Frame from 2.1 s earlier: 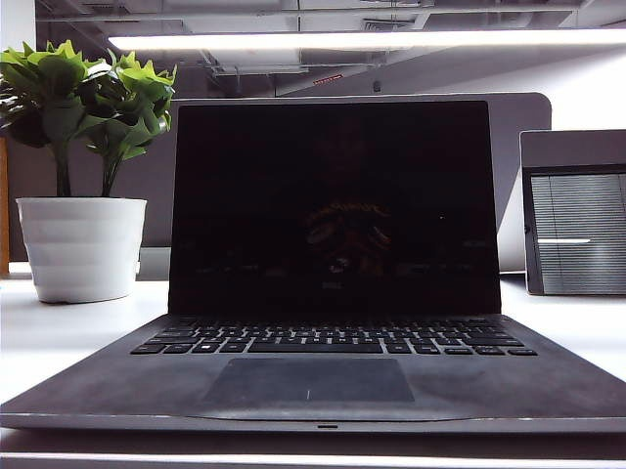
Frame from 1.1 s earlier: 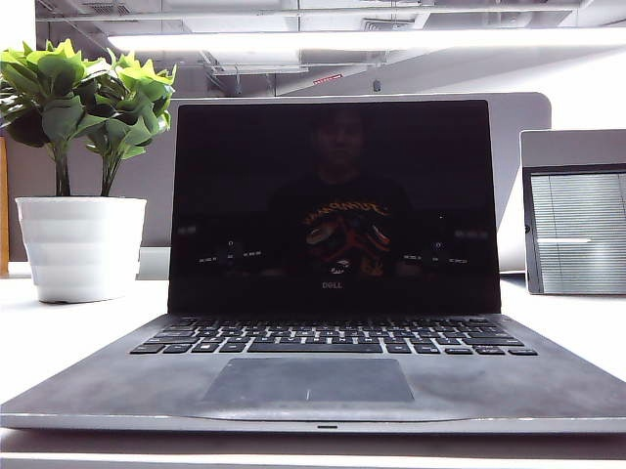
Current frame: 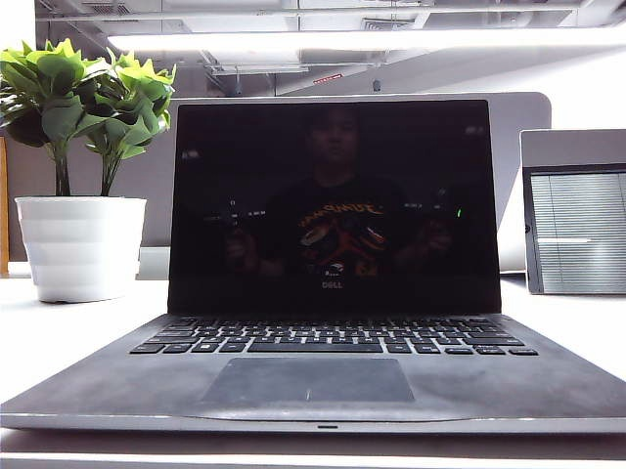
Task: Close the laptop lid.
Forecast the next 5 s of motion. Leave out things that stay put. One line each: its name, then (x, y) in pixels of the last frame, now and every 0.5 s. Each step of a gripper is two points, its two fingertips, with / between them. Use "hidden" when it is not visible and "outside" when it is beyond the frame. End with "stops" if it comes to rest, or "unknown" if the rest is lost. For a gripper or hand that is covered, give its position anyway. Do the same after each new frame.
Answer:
Dell laptop lid: (334, 207) (334, 207) (334, 207) (334, 206) (334, 203) (334, 199) (334, 195) (333, 191) (333, 189) (333, 198) (332, 233)
robot's left gripper: outside (88, 100)/(88, 100) (161, 130)/(161, 130) (191, 136)/(191, 136) (187, 135)/(187, 135) (186, 134)/(186, 134) (184, 133)/(184, 133) (185, 148)/(185, 148) (181, 153)/(181, 153) (174, 167)/(174, 167) (144, 204)/(144, 204)
robot's right gripper: (596, 25)/(596, 25) (536, 100)/(536, 100) (485, 146)/(485, 146) (453, 157)/(453, 157) (449, 135)/(449, 135) (453, 134)/(453, 134) (450, 136)/(450, 136) (452, 151)/(452, 151) (456, 163)/(456, 163) (459, 171)/(459, 171) (482, 222)/(482, 222)

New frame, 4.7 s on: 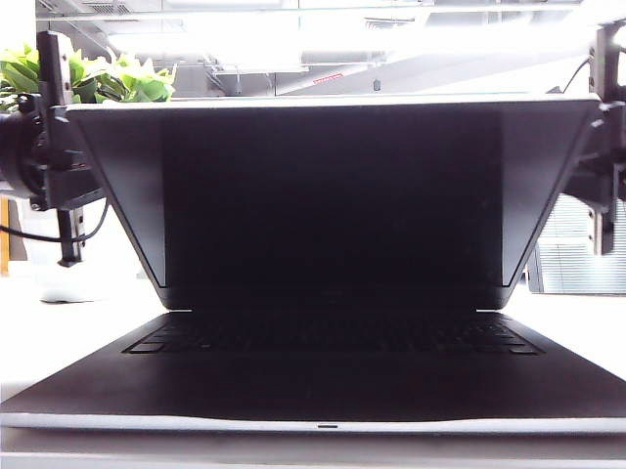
Dell laptop lid: (333, 204) (331, 259) (329, 312) (329, 354) stops
robot's left gripper: (162, 165)/(162, 165) (137, 217)/(137, 217) (107, 316)/(107, 316) (126, 293)/(126, 293) (110, 133)/(110, 133) outside outside outside outside outside outside
robot's right gripper: (466, 182)/(466, 182) (491, 241)/(491, 241) (511, 307)/(511, 307) (500, 290)/(500, 290) (522, 126)/(522, 126) outside outside stops

